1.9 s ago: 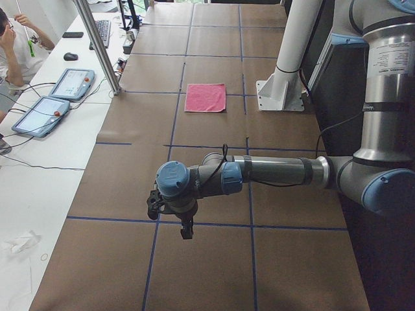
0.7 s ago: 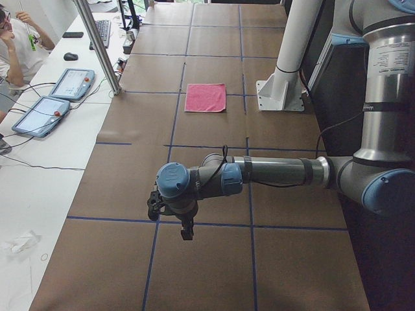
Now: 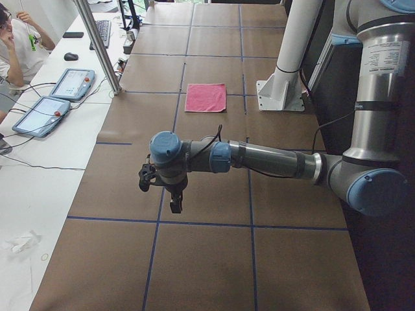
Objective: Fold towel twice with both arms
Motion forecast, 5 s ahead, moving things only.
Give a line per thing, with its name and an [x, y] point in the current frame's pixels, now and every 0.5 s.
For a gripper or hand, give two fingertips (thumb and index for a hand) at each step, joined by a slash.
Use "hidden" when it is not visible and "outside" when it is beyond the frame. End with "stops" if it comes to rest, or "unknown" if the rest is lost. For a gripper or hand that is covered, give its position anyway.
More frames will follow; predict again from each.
hand on the left: [6, 33]/[8, 29] [12, 35]/[15, 32] [18, 37]/[22, 35] [22, 38]/[27, 37] [23, 36]/[27, 37] stops
robot's left gripper: [180, 208]/[182, 185] [187, 155]/[187, 137] [204, 115]/[201, 102] [221, 107]/[216, 96] [223, 110]/[220, 103] [224, 111]/[221, 105] [224, 112]/[222, 107] [224, 113]/[222, 110] [223, 111]/[223, 111] stops
robot's right gripper: outside [202, 0]/outside [197, 9]/[198, 6] [197, 24]/[200, 20] [200, 35]/[204, 31] [201, 36]/[205, 33] [201, 36]/[205, 33] [201, 37]/[205, 33] [203, 41]/[206, 37] [211, 59]/[217, 55] [220, 77]/[226, 71]

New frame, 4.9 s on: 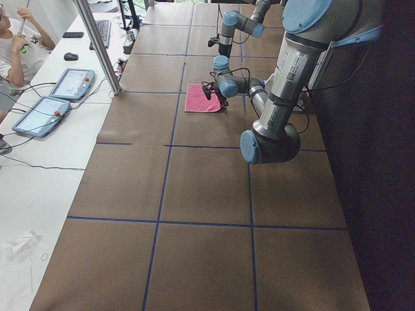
pink and grey towel: [206, 98] [206, 98] [206, 98] [206, 98] [205, 98] [202, 97] [199, 97] [196, 97] stops
robot's left gripper: [223, 109]/[223, 108] [223, 109]/[223, 109] [223, 109]/[223, 109] [223, 109]/[223, 109] [222, 108]/[222, 108] [217, 107]/[217, 106] [210, 103]/[210, 103] [202, 102]/[202, 102] [197, 103]/[197, 103] [193, 106]/[193, 106] [190, 108]/[190, 108]
robot's right gripper: [220, 75]/[225, 70] [221, 85]/[226, 79] [221, 88]/[226, 83] [223, 87]/[224, 85] [223, 86]/[223, 86] [218, 82]/[218, 82] [209, 77]/[209, 77] [204, 77]/[204, 77] [197, 81]/[197, 81] [190, 79]/[190, 79] [186, 82]/[186, 82]

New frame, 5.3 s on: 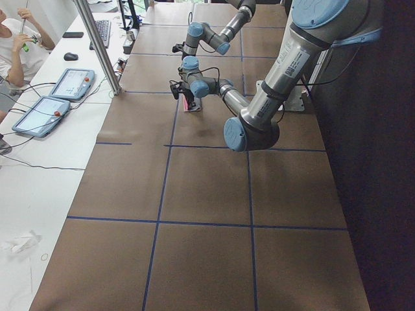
pink and grey towel: [193, 97] [192, 97] [191, 97] [191, 97] [191, 97] [191, 97] [191, 97] [191, 97] [190, 96] [189, 92] [188, 89]
robot's left gripper: [190, 109]/[190, 109] [189, 110]/[188, 107] [189, 110]/[184, 99] [200, 107]/[193, 98] [201, 108]/[196, 103] [201, 110]/[197, 105] [201, 110]/[198, 106] [201, 109]/[198, 106] [198, 106]/[198, 106] [196, 91]/[196, 91] [191, 78]/[191, 77]
robot's right gripper: [184, 81]/[184, 81] [184, 81]/[184, 80] [180, 79]/[187, 75] [174, 68]/[183, 64] [175, 64]/[183, 60] [175, 64]/[183, 59] [176, 62]/[184, 58] [176, 61]/[184, 57] [175, 59]/[183, 55] [178, 46]/[185, 43] [184, 38]/[191, 35]

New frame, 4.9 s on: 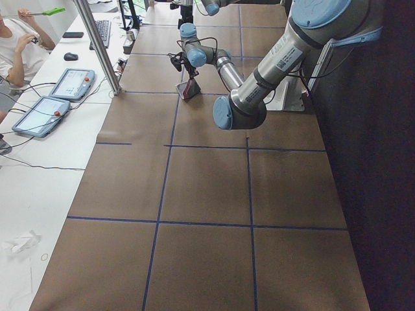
green-tipped grabber stick: [27, 15] [19, 16] [10, 18] [23, 15] [25, 15] [22, 16] [29, 14] stops
robot's left gripper: [192, 79]/[192, 79] [184, 73]/[184, 73] [188, 75]/[188, 74] [192, 76]/[187, 66] [192, 84]/[186, 73] [191, 102]/[189, 88] [178, 139]/[180, 122] [174, 195]/[179, 174] [187, 231]/[191, 207] [189, 236]/[193, 212] [189, 236]/[192, 212]
robot's right gripper: [184, 38]/[190, 35] [189, 36]/[195, 32] [191, 36]/[196, 32] [190, 35]/[196, 31] [191, 29]/[196, 25] [196, 17]/[198, 12] [203, 3]/outside [211, 2]/outside [212, 3]/outside [212, 1]/outside [214, 0]/outside

